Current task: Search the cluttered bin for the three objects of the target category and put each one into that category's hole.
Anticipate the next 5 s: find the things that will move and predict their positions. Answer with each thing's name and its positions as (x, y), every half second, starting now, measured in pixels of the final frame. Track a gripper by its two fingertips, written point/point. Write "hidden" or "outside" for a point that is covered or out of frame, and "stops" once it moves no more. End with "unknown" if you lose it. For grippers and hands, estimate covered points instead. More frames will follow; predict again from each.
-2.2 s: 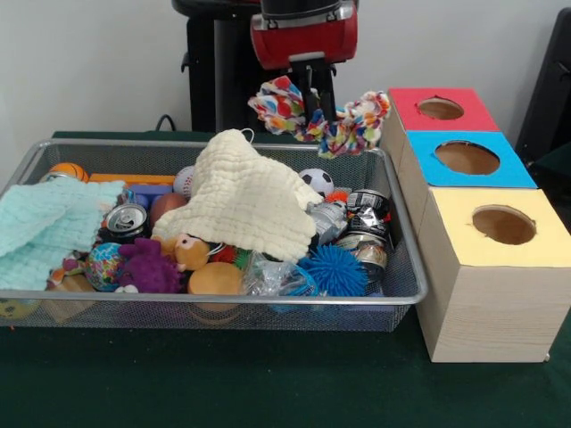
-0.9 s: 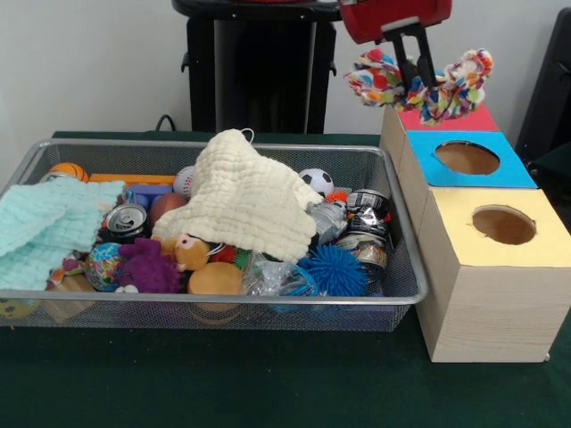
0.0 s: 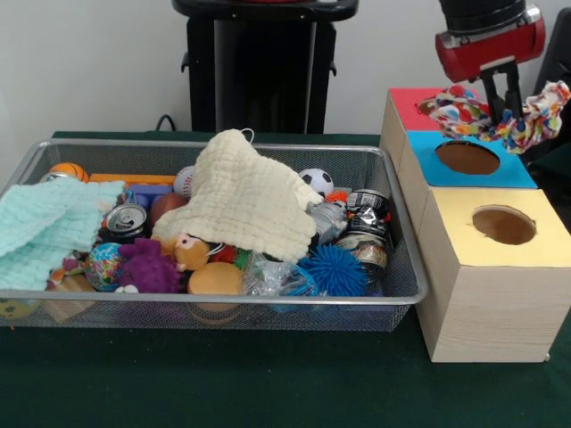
multicolored polka-dot cloth: (497, 118) (507, 135) (489, 139) (482, 143) (497, 155) (509, 172) (501, 189) (469, 204) (453, 207) (457, 210) (472, 211)
gripper: (499, 122)/(499, 122) (512, 136)/(512, 136) (494, 143)/(494, 143) (483, 145)/(483, 145) (489, 152)/(489, 152) (514, 172)/(514, 172) (510, 200)/(510, 200) (476, 218)/(476, 218) (451, 217)/(451, 217) (456, 216)/(456, 216) (476, 220)/(476, 220)

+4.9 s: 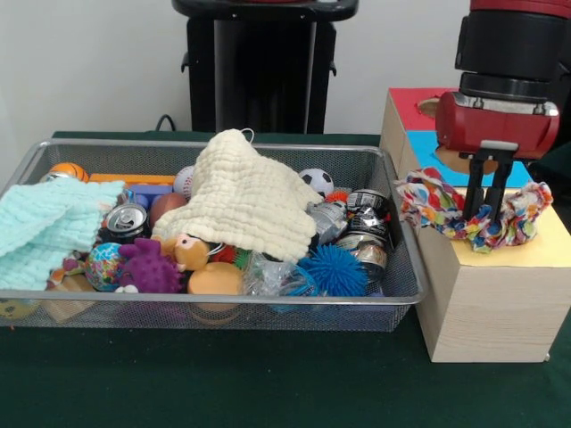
multicolored polka-dot cloth: (471, 211) (476, 211) (474, 206) (479, 203) (488, 202) (501, 207) (501, 210) (501, 211) (500, 211) (499, 210) (496, 207)
gripper: (475, 219)/(475, 219) (479, 220)/(479, 220) (474, 217)/(474, 217) (485, 215)/(485, 215) (491, 220)/(491, 220) (512, 227)/(512, 227) (514, 235)/(514, 235) stops

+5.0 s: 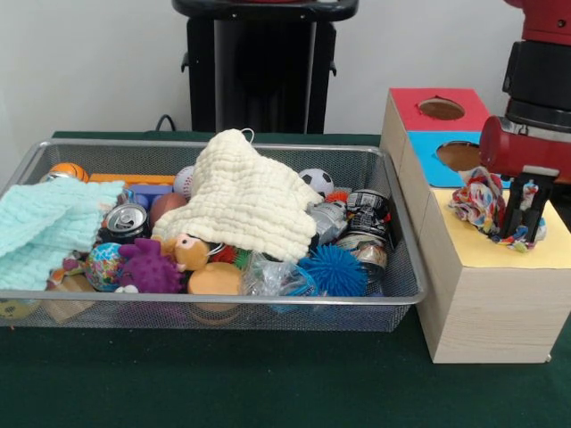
multicolored polka-dot cloth: (496, 207) (492, 208) (489, 210) (489, 210) (488, 210) (490, 211) (492, 214) (491, 227) (491, 234) hidden hidden
gripper: (513, 238)/(513, 238) (510, 238)/(510, 238) (504, 239)/(504, 239) (500, 242)/(500, 242) (500, 242)/(500, 242) (498, 241)/(498, 241) (475, 244)/(475, 244) (470, 255)/(470, 255) (471, 261)/(471, 261) (495, 273)/(469, 273) (495, 271)/(468, 271)

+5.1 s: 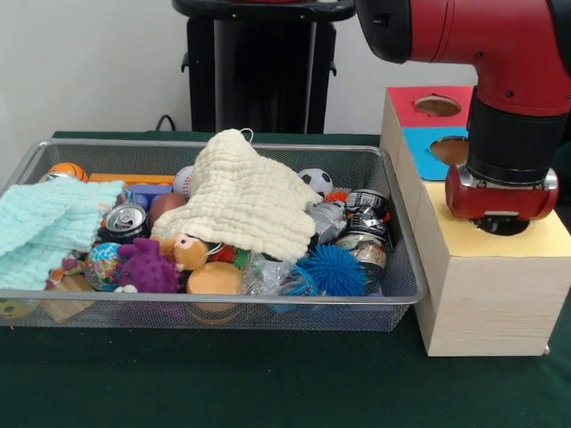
multicolored polka-dot cloth: hidden hidden (482, 203) (477, 195) (473, 190) (472, 190) (470, 194) (482, 212) hidden hidden hidden
gripper: (495, 268)/(468, 268) (498, 245)/(471, 244) (487, 220)/(485, 220) (487, 205)/(487, 205) (503, 200)/(467, 199) (478, 199)/(478, 199) (475, 201)/(475, 201) (484, 239)/(484, 239) (484, 271)/(484, 271) (501, 274)/(483, 275) (510, 274)/(482, 275)

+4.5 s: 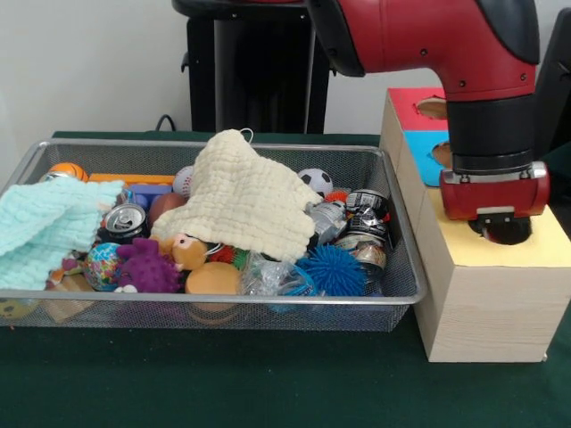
gripper: (504, 274)/(483, 276) (510, 274)/(482, 275) (493, 268)/(493, 268) (493, 263)/(493, 263) (492, 258)/(492, 258) (492, 256)/(492, 256) (491, 233)/(491, 233) (498, 167)/(498, 167) (465, 144)/(458, 144) (393, 165)/(362, 159) (281, 185)/(248, 176)

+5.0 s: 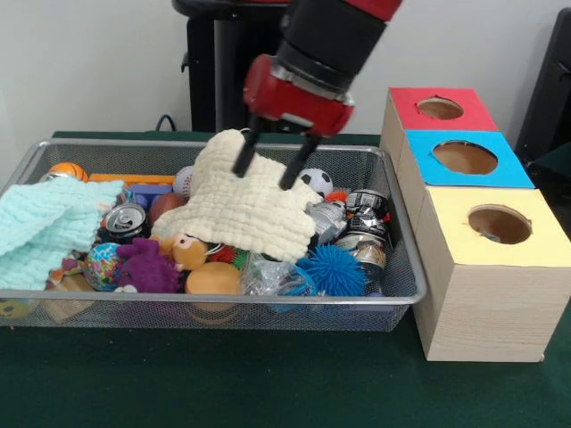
gripper: (269, 186)/(236, 177) (138, 182)/(100, 170) (44, 182)/(2, 169) (44, 214)/(3, 204) (88, 236)/(49, 229) (115, 212)/(78, 207) (73, 198)/(37, 191) (6, 194)/outside (11, 197)/outside (75, 206)/(42, 202) (75, 242)/(40, 239)

